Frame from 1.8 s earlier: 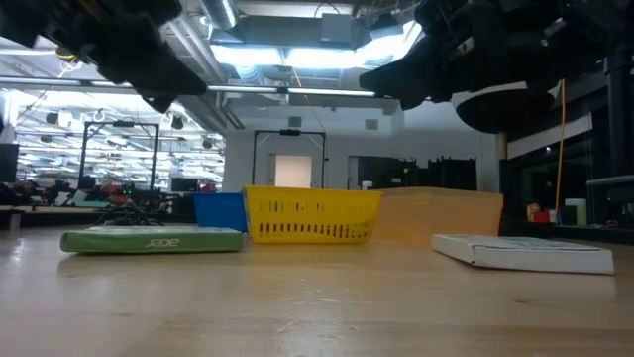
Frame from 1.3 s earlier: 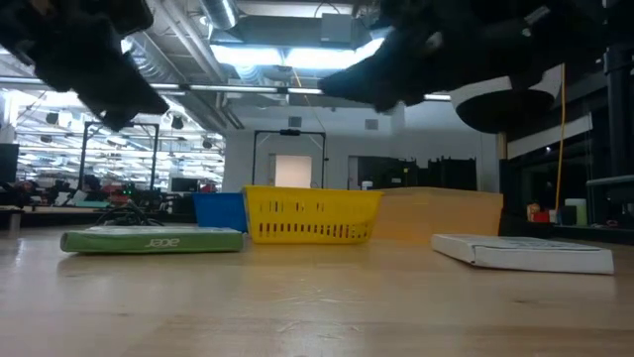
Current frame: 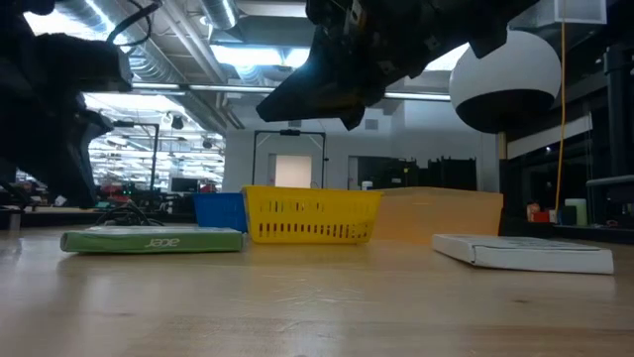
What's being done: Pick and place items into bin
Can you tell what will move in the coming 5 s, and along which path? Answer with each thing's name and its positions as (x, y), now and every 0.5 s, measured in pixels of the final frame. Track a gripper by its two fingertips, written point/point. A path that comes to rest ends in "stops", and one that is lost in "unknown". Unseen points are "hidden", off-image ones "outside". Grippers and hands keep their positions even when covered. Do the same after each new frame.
green and white Acer box: (154, 239) (154, 239) (152, 239) (150, 238) (145, 239) (143, 239) (144, 240) (145, 240) (145, 239) (143, 239) (139, 238)
robot's left gripper: (91, 205)/(91, 206) (98, 208)/(98, 208) (104, 225)/(104, 225) (98, 230)/(97, 230) (91, 239)/(91, 239) (97, 238)/(96, 238) (101, 218)/(100, 218) (95, 219)/(95, 219) (90, 225)/(90, 225) stops
robot's right gripper: (261, 112)/(261, 113) (261, 113)/(262, 114) (261, 113)/(262, 114) (261, 112)/(262, 113) (275, 114)/(275, 115) (265, 171)/(275, 183) (251, 149)/(266, 168) (251, 149)/(266, 168) (252, 150)/(266, 169) (252, 155)/(268, 176) (250, 167)/(267, 188)

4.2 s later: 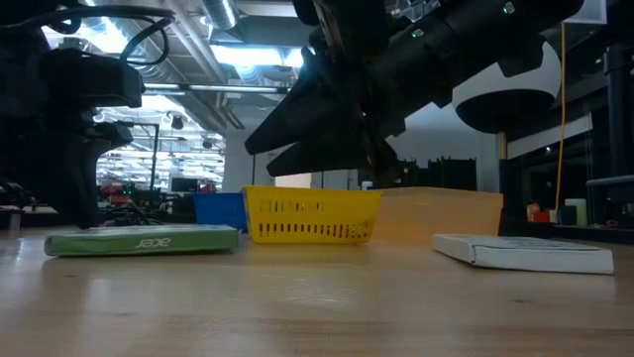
green and white Acer box: (145, 239) (141, 239) (138, 238) (136, 238) (136, 238) (137, 238) (138, 238) (136, 238) (127, 236) (135, 237) (143, 238)
robot's left gripper: (90, 225)/(90, 225) (89, 227)/(88, 227) (91, 226)/(90, 226) (91, 227)/(91, 227) (91, 227)/(91, 227) (93, 226)/(92, 226) (92, 226)/(92, 226) (96, 226)/(96, 226) (97, 238)/(97, 238) stops
robot's right gripper: (251, 149)/(266, 168) (251, 161)/(267, 181) (245, 184)/(263, 205) (214, 211)/(235, 232) (224, 224)/(245, 243) (235, 246)/(259, 262) (219, 226)/(242, 242) (205, 241)/(228, 260) (177, 228)/(200, 250) (173, 218)/(195, 239) (206, 233)/(229, 249)

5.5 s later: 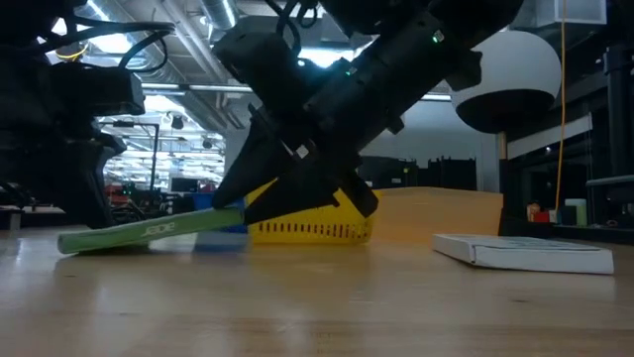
green and white Acer box: (152, 228) (134, 221) (131, 211) (137, 210) (140, 208) (138, 187) (143, 180) (149, 176) (159, 175) (167, 175) (170, 175)
robot's left gripper: (96, 239)/(96, 239) (99, 237)/(99, 237) (110, 233)/(110, 233) (119, 228)/(119, 228) (121, 226)/(121, 226) (129, 223)/(129, 223) (146, 218)/(146, 218) (152, 213)/(151, 213) (157, 209)/(157, 209) (168, 206)/(168, 206) (166, 208)/(166, 208)
robot's right gripper: (219, 204)/(240, 219) (199, 185)/(220, 203) (187, 166)/(208, 187) (195, 172)/(214, 192) (184, 147)/(203, 167) (173, 120)/(191, 142) (166, 106)/(183, 129) (165, 101)/(181, 122) (158, 88)/(174, 111) (157, 85)/(172, 108) (153, 78)/(168, 101)

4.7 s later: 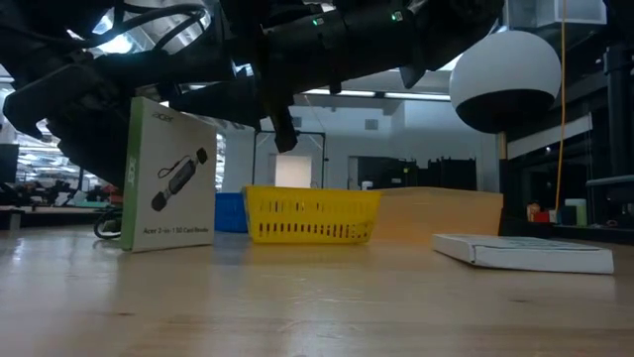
green and white Acer box: (169, 176) (171, 175) (173, 174) (175, 174) (179, 174) (184, 175) (189, 176) (196, 176) (203, 177) (191, 223) (184, 240)
robot's right gripper: (156, 82)/(171, 104) (152, 78)/(167, 101) (155, 72)/(170, 94) (160, 80)/(175, 101) (165, 87)/(180, 106) (165, 86)/(180, 105) (164, 83)/(179, 102) (164, 82)/(178, 101) (165, 83)/(179, 101) (165, 84)/(180, 102) (171, 65)/(185, 84)

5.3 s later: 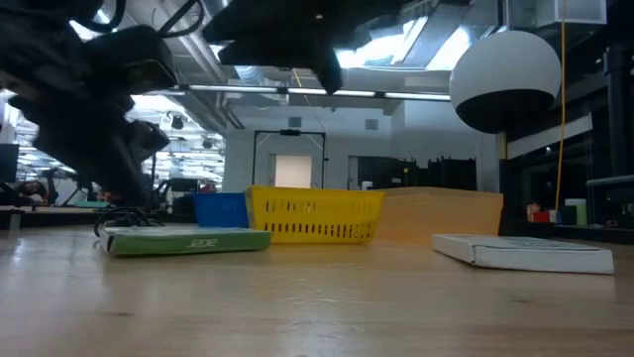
green and white Acer box: (184, 240) (184, 240) (185, 240) (188, 240) (190, 240) (186, 240) (177, 242) (167, 243) stops
robot's left gripper: (139, 203)/(138, 203) (116, 205)/(116, 205) (109, 210)/(109, 211) (111, 225)/(111, 225) (115, 218)/(115, 218) (117, 218)/(116, 218) (108, 239)/(107, 239) (78, 250)/(77, 250) (112, 208)/(112, 208) (116, 208)/(115, 208) (117, 206)/(117, 206)
robot's right gripper: (209, 39)/(218, 56) (263, 108)/(269, 113) (274, 139)/(279, 144) (274, 140)/(279, 145) (274, 140)/(279, 145) (274, 140)/(279, 145) (274, 140)/(280, 145) (275, 142)/(281, 148) (277, 145)/(283, 151) (269, 158)/(287, 176) (262, 168)/(291, 200)

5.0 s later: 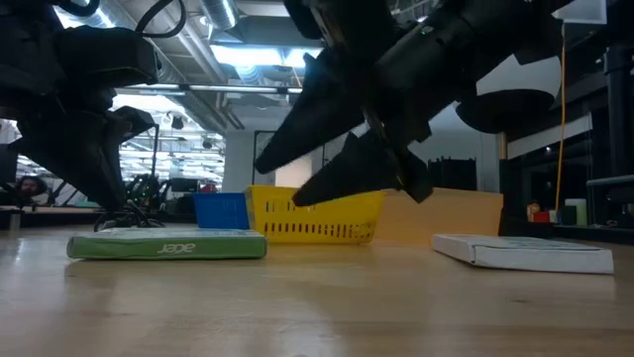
robot's left gripper: (117, 206)/(117, 206) (111, 223)/(111, 223) (116, 223)/(115, 223) (123, 225)/(123, 225) (113, 237)/(113, 238) (118, 229)/(118, 229) (117, 219)/(117, 219) (115, 220)/(115, 221) (114, 229)/(114, 229) stops
robot's right gripper: (262, 168)/(291, 200) (258, 179)/(287, 208) (258, 179)/(287, 208) (259, 181)/(288, 209) (259, 181)/(288, 209) (258, 180)/(287, 208) (261, 185)/(290, 211) (261, 184)/(290, 211) (261, 184)/(290, 211) (242, 223)/(274, 251) (222, 212)/(253, 244)

